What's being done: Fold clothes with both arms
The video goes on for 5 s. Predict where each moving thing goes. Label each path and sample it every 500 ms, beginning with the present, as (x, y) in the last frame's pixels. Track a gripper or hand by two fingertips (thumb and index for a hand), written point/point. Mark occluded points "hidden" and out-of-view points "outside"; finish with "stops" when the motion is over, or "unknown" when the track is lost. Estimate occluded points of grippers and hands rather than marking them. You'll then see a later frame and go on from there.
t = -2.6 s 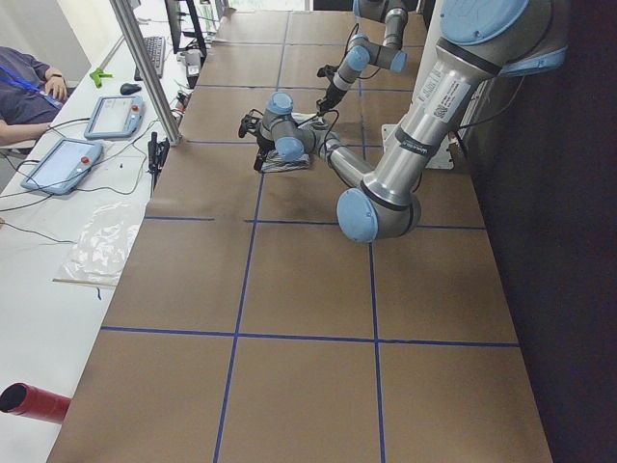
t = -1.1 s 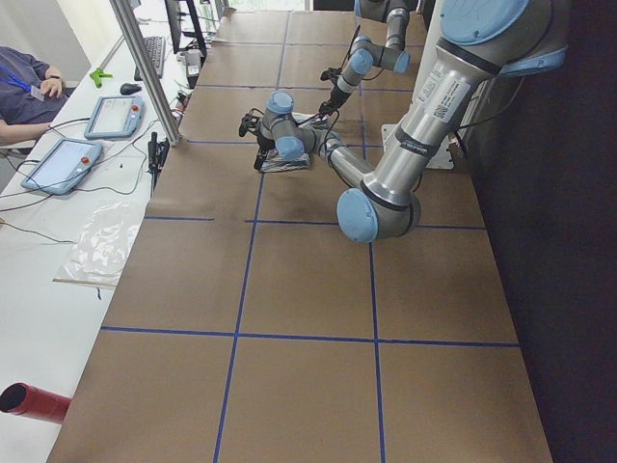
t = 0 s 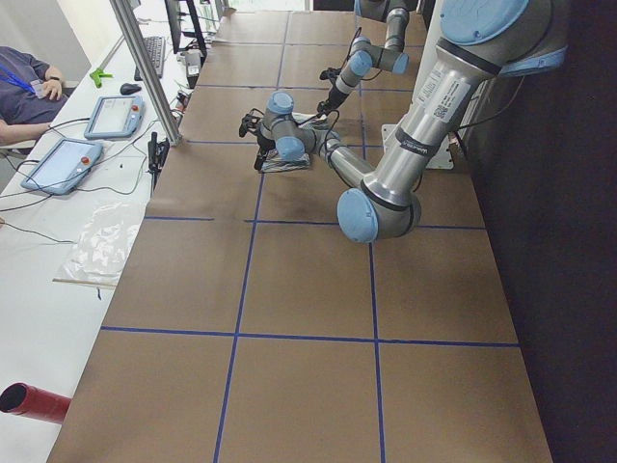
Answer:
robot's left gripper: (257, 169)/(265, 152) (258, 169)/(265, 152) (258, 169)/(265, 151) (258, 169)/(265, 151) (258, 169)/(265, 152) (260, 169)/(267, 152) (261, 169)/(268, 152) (262, 167)/(269, 149) (265, 163)/(272, 145) (264, 154)/(271, 136) (266, 149)/(274, 131)
robot's right gripper: (319, 119)/(326, 116) (319, 117)/(320, 116) (308, 108)/(309, 107) (286, 102)/(287, 101) (268, 106)/(269, 106) (264, 108)/(268, 106) (254, 102)/(268, 93) (262, 92)/(276, 83) (291, 104)/(301, 94) (304, 119)/(312, 111) (298, 121)/(303, 112)

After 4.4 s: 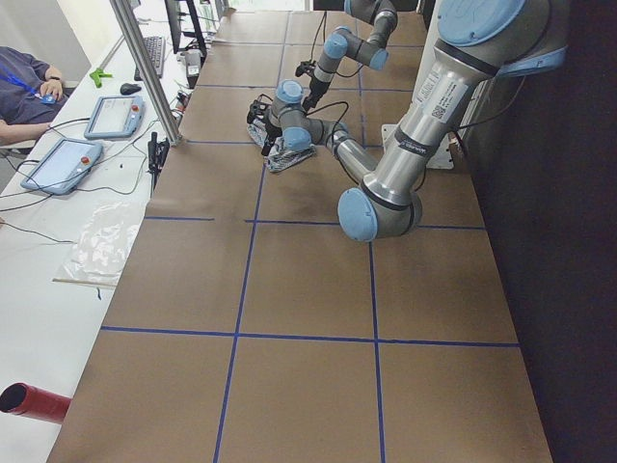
robot's left gripper: (264, 155)/(272, 137) (266, 149)/(273, 132) (266, 149)/(273, 131) (266, 149)/(273, 131) (266, 149)/(273, 132) (266, 152)/(273, 134) (267, 152)/(273, 134) (268, 152)/(275, 134) (269, 152)/(277, 135) (254, 154)/(268, 139) (247, 201)/(265, 186)
robot's right gripper: (304, 117)/(312, 109) (299, 121)/(304, 112) (297, 121)/(299, 113) (298, 117)/(298, 117) (282, 114)/(282, 114) (254, 123)/(254, 123) (245, 132)/(245, 131) (233, 125)/(240, 117) (232, 97)/(239, 84) (246, 50)/(246, 37) (283, 19)/(279, 9)

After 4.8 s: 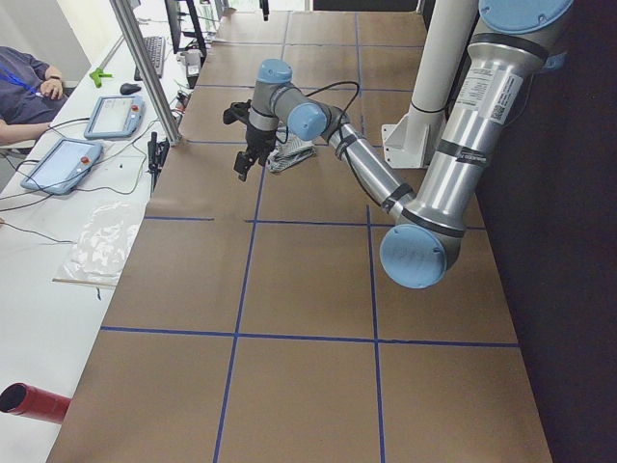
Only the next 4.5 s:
person's hand: (40, 91)/(43, 95) (41, 90)/(43, 96) (41, 90)/(43, 96) (42, 90)/(44, 96) (43, 90)/(46, 96) (44, 90)/(47, 97) (44, 90)/(47, 98) (44, 88)/(46, 95) (44, 82)/(43, 87) (44, 76)/(41, 79)
robot's left gripper: (243, 182)/(261, 168) (254, 235)/(269, 216) (268, 296)/(282, 268) (278, 349)/(290, 314) (281, 348)/(292, 313) (276, 345)/(289, 310) (273, 350)/(287, 315) stops
robot's right gripper: (269, 24)/(265, 12) (310, 17)/(307, 9) (323, 15)/(322, 8) stops

